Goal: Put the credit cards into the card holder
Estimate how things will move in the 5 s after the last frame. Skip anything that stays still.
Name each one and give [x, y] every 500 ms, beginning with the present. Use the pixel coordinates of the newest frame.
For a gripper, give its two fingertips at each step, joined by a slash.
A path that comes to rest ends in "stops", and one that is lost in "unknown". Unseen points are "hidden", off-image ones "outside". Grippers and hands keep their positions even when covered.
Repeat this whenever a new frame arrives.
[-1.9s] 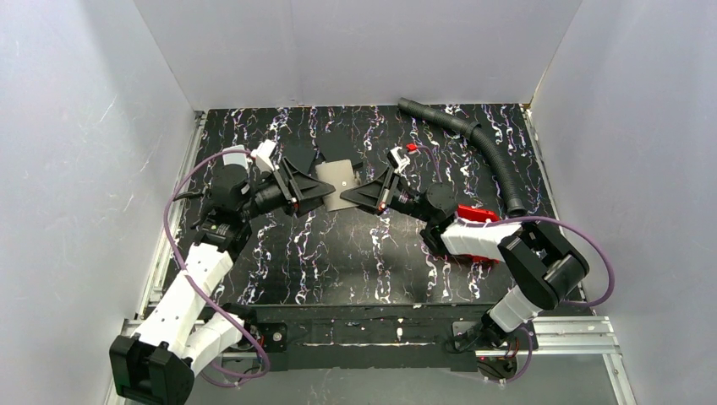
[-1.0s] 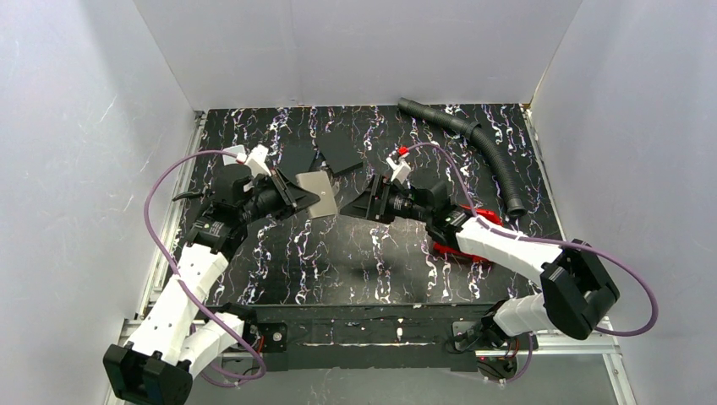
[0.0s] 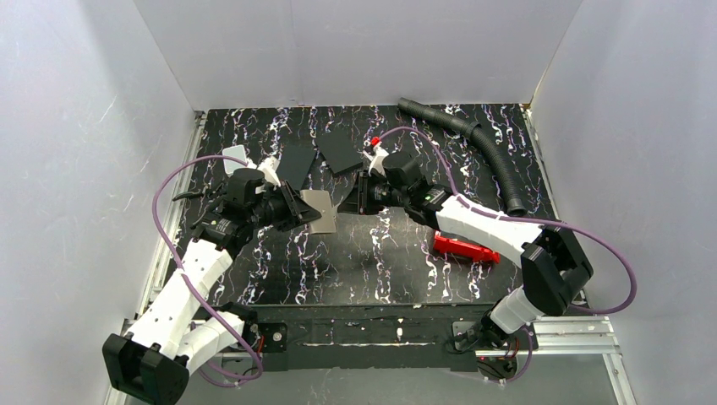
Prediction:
grey card holder: [319, 211] [327, 222] [342, 237] stops
robot's left gripper: [317, 215]/[319, 214] [324, 224]/[326, 223] [341, 238]/[343, 237] stops
robot's right gripper: [339, 208]/[340, 208] [344, 216]/[344, 216] [355, 239]/[355, 239] [354, 243]/[354, 243] [351, 240]/[351, 240] [352, 240]/[352, 240] [350, 238]/[350, 238] [349, 239]/[349, 239] [349, 240]/[349, 240] [347, 243]/[350, 239] [345, 243]/[354, 231]

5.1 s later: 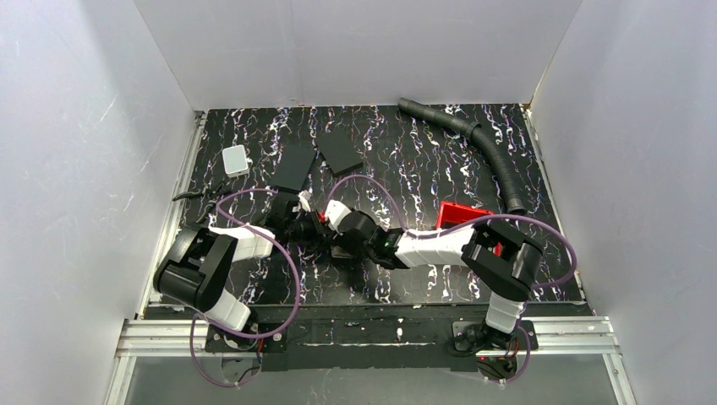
robot's right gripper: [345, 243]/[355, 231] [332, 256]/[348, 239] [367, 224]/[377, 224] [363, 233]/[365, 234] [357, 233]/[363, 234] [354, 235]/[360, 235] [354, 233]/[356, 233] [355, 235]/[356, 235] [353, 233]/[359, 232] [355, 232]/[362, 231] [355, 233]/[356, 233]

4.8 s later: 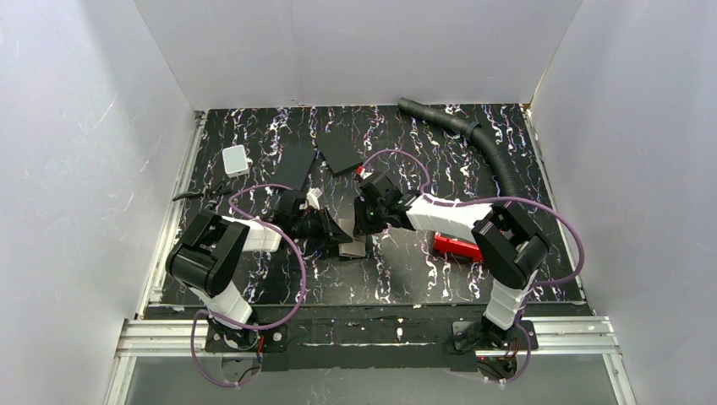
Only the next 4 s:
robot's left gripper: [349, 242]/[351, 241] [349, 242]/[351, 241] [349, 242]/[351, 241] [349, 242]/[351, 241] [349, 242]/[350, 241] [347, 243]/[350, 241] [318, 247]/[339, 237] [284, 196]/[311, 188] [217, 140]/[252, 141]
robot's right gripper: [355, 233]/[357, 233] [355, 233]/[355, 233] [355, 233]/[356, 233] [356, 237]/[358, 236] [357, 237]/[357, 237] [356, 238]/[356, 238] [343, 228]/[352, 225] [371, 167]/[399, 161] [440, 111]/[478, 104]

